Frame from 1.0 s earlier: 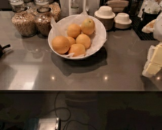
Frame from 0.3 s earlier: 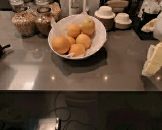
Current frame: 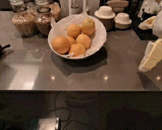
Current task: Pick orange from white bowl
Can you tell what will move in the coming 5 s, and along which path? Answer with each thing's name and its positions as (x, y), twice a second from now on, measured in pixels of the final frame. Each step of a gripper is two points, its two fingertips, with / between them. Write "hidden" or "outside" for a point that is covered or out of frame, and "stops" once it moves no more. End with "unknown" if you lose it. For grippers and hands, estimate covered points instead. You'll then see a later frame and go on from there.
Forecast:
robot gripper: (142, 70)/(139, 26) (129, 60)/(125, 19) (120, 52)/(117, 13) (114, 44)/(113, 6) (107, 36)/(108, 0) (105, 36)/(102, 3) (102, 37)/(97, 6) (99, 37)/(92, 8) (97, 38)/(91, 11) (97, 38)/(91, 12) (95, 37)/(90, 15)

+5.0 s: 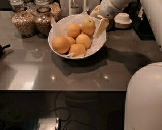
orange with green patch: (88, 26) (88, 26) (88, 26) (88, 26) (88, 26) (88, 27) (90, 26) (94, 25) (100, 21) (105, 15) (108, 10)
robot gripper: (95, 37)/(90, 15) (96, 38)/(90, 12) (91, 39)/(86, 14) (89, 37)/(85, 17) (89, 36)/(86, 18) (89, 39)/(86, 21) (90, 36)/(88, 20) (93, 33)/(92, 18) (99, 30)/(97, 15) (104, 26)/(101, 8) (108, 23)/(105, 1)

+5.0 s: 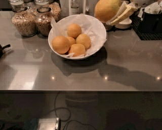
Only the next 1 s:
orange with green patch: (108, 10) (107, 11) (104, 14)
robot gripper: (108, 23)/(105, 1) (108, 26)/(105, 2) (105, 31)/(102, 4)

